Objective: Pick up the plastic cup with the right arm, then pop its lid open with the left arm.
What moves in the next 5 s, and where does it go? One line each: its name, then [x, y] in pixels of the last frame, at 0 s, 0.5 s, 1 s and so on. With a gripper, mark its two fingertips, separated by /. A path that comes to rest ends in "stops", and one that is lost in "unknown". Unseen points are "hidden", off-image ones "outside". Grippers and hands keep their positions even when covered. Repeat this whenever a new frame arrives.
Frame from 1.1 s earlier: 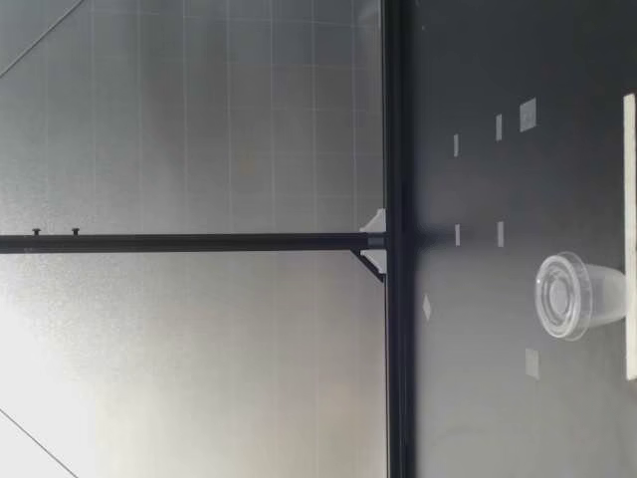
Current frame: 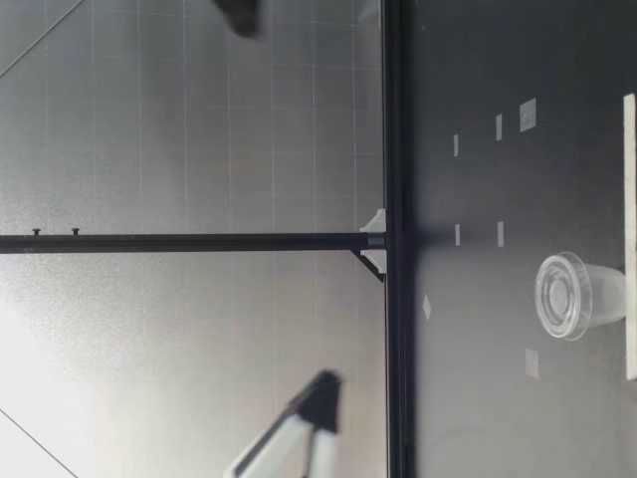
clear plastic cup: [587, 296] [587, 296] [587, 296] [587, 296] [586, 296] [582, 299] [584, 300] [511, 273] [327, 205] [292, 217] [294, 238]
clear plastic lid: [562, 296] [562, 296] [562, 296] [562, 296] [564, 300] [570, 315] [576, 319] [502, 290] [306, 213] [267, 223] [268, 245]
right gripper: [250, 36]/[246, 33] [538, 184]/[508, 178] [580, 250]/[545, 237] [611, 271]/[575, 258] [627, 289]/[591, 276] [629, 301]/[597, 289] [630, 305]/[599, 292] [551, 281]/[529, 271] [353, 217]/[349, 212] [318, 230]/[318, 225] [321, 251]/[321, 245]
left gripper: [332, 373]/[325, 371] [448, 346]/[439, 343] [500, 326]/[490, 322] [522, 319]/[511, 315] [547, 317]/[535, 311] [568, 329]/[556, 322] [569, 328]/[557, 321] [488, 327]/[499, 321] [285, 326]/[353, 322] [231, 311]/[316, 306] [230, 300]/[319, 294]

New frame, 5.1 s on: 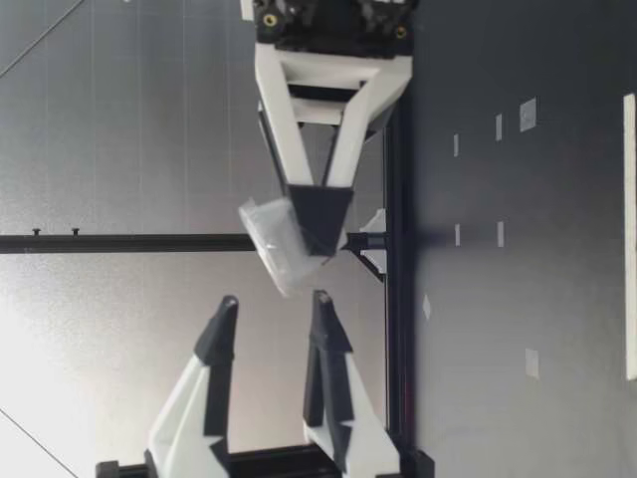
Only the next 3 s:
clear plastic cup: [295, 242] [416, 232] [240, 181] [234, 167] [228, 153] stops
right gripper: [321, 255]/[321, 249] [465, 255]/[448, 255] [278, 207]/[286, 219] [268, 194]/[276, 207] [258, 180]/[266, 195] stops
left gripper: [231, 298]/[320, 292] [172, 289]/[269, 277] [169, 356]/[218, 334] [187, 395]/[210, 369] [204, 434]/[203, 404] [219, 430]/[217, 401] [219, 430]/[217, 401]

